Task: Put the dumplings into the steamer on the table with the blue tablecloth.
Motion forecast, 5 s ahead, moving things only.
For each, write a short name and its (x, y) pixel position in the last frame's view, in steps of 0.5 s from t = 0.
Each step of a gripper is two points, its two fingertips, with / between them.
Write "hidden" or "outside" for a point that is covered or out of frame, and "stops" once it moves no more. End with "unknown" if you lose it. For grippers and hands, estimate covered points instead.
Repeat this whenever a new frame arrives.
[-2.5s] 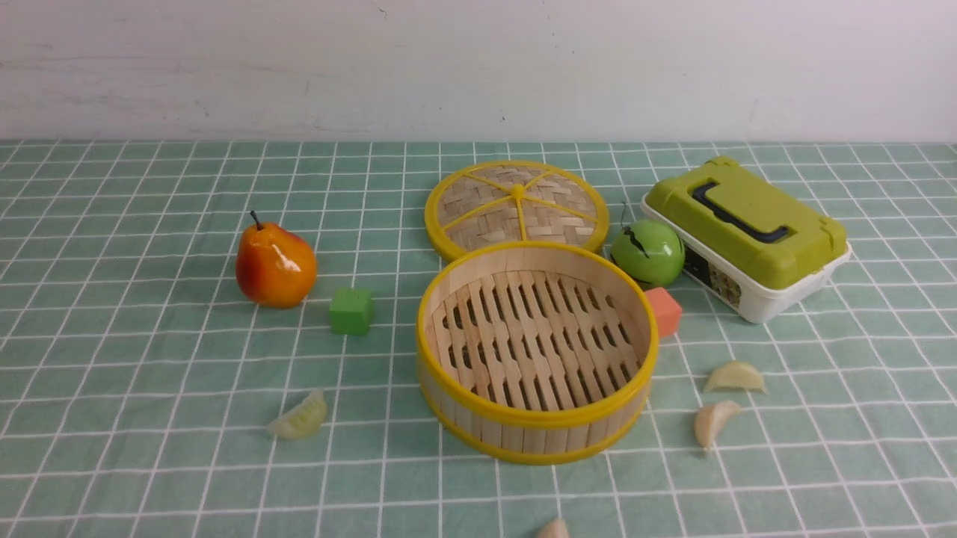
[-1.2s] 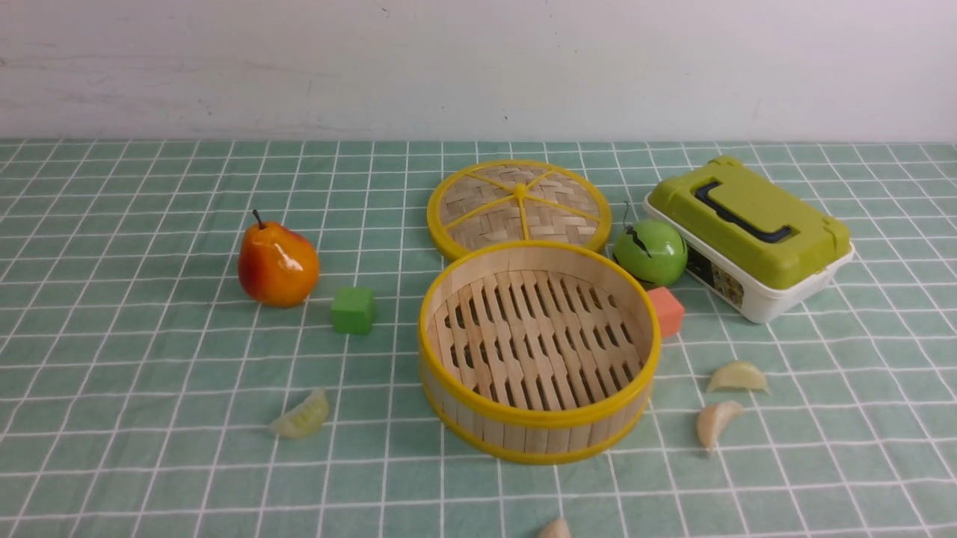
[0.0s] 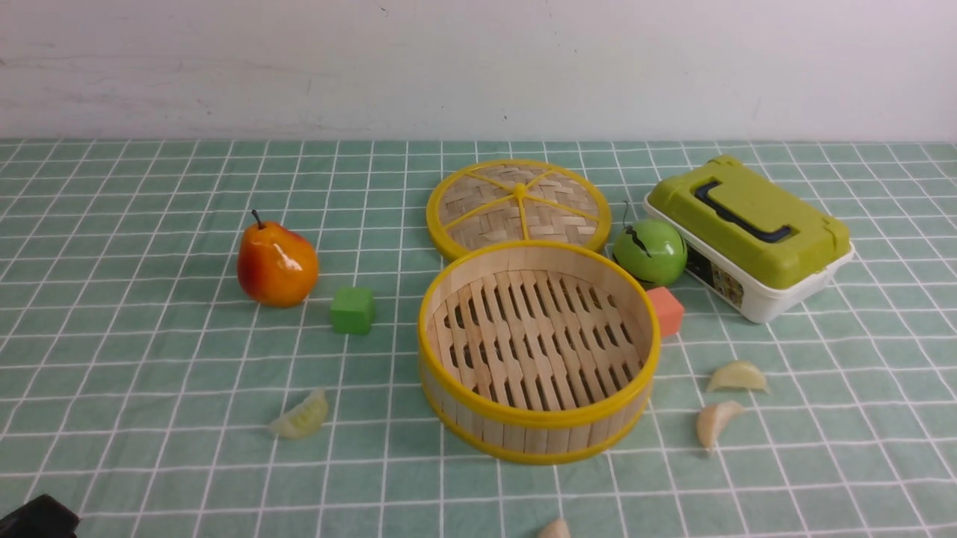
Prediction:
pale green dumpling: (301, 417) (301, 417) (301, 417) (301, 417) (342, 390) (518, 289) (563, 320) (564, 320) (565, 320) hidden hidden
cream white dumpling: (553, 532) (553, 532) (553, 532) (553, 532) (553, 532) (553, 532) (553, 532) (553, 532) (553, 522) (549, 473) (546, 425)
robot's left gripper: outside/(64, 521) (19, 442)/(19, 442) (210, 378)/(219, 382) (283, 378)/(333, 412) (309, 384)/(328, 395) (540, 286)/(564, 292) (556, 319)/(592, 322) (556, 202)/(636, 200) (460, 478)/(537, 511) outside (535, 520)/(570, 531)
robot's right gripper: outside (861, 440)/(861, 439) (762, 530)/(764, 528) (765, 524)/(767, 520) (761, 508)/(763, 504) outside outside outside (952, 524)/outside (946, 528)/(954, 514) (946, 528)/(955, 514)

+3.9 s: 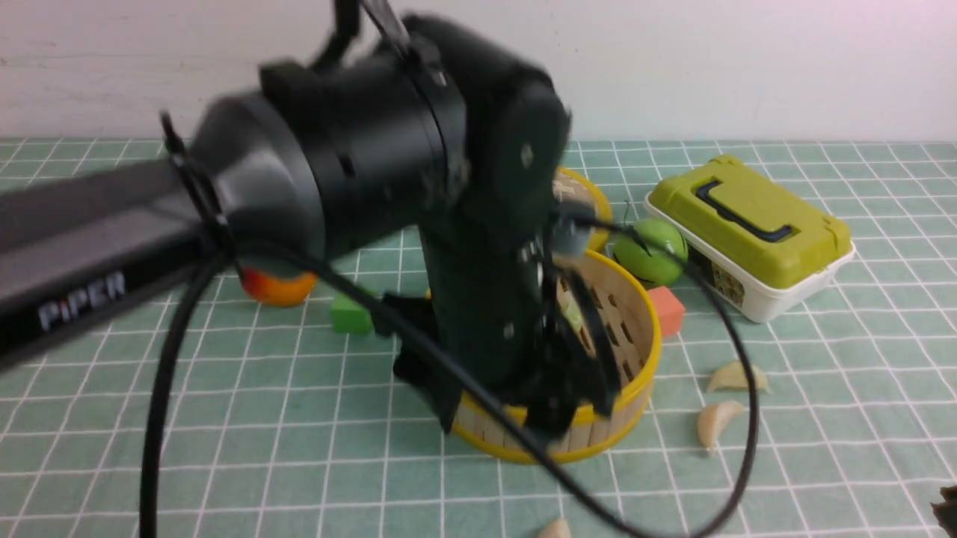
cream white dumpling: (553, 532) (550, 483) (546, 434) (530, 386) (493, 337) (486, 327) stops
pale yellow dumpling: (737, 378) (737, 378) (737, 378) (737, 378) (737, 378) (737, 378) (737, 378) (743, 373) (751, 368) (594, 335) hidden
robot's left gripper: (456, 408)/(538, 437) (520, 533)/outside outside (495, 303)/(527, 307) (476, 315)/(509, 322) (468, 181)/(508, 188) (385, 157)/(385, 157) (283, 406)/(283, 406) (277, 407)/(277, 407) outside outside
robot's right gripper: (954, 523)/outside (946, 527)/(954, 514) (946, 528)/(955, 514) (946, 528)/(956, 513) outside (863, 367)/(879, 361) (740, 367)/(773, 347) (726, 392)/(756, 358) (742, 368)/(760, 350) (546, 349)/(569, 333) (508, 395)/(548, 374)

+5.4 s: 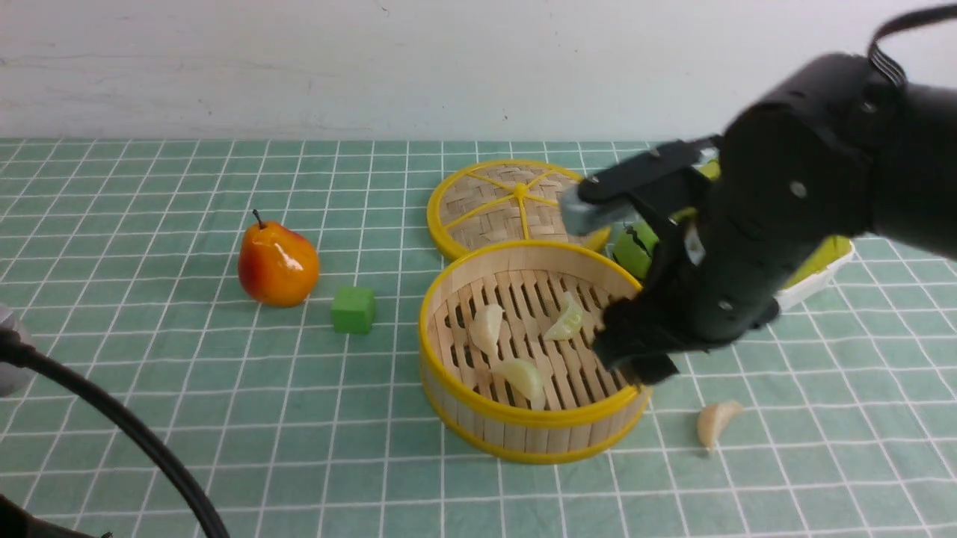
cream white dumpling: (716, 423) (706, 406) (696, 390) (686, 374) (592, 366) (572, 363) stops
robot's left gripper: outside outside outside outside (120, 531)/(125, 534) (87, 531)/(94, 535) outside outside stops
robot's right gripper: (621, 367)/(686, 334) (707, 425)/(773, 426) (684, 425)/(732, 430) (667, 376)/(690, 374) (560, 369)/(582, 363) (550, 286)/(599, 276) (703, 259)/(703, 259) (887, 265)/(887, 264) (887, 265)/(888, 264) (889, 271)/(892, 269) outside

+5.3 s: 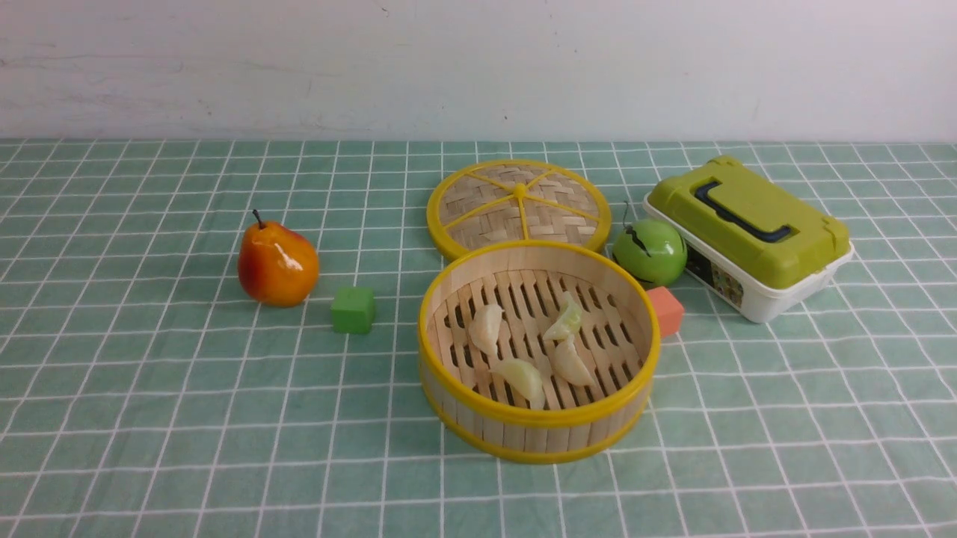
robot's left gripper: outside outside outside outside outside outside (26, 489)/(26, 489) outside outside stops

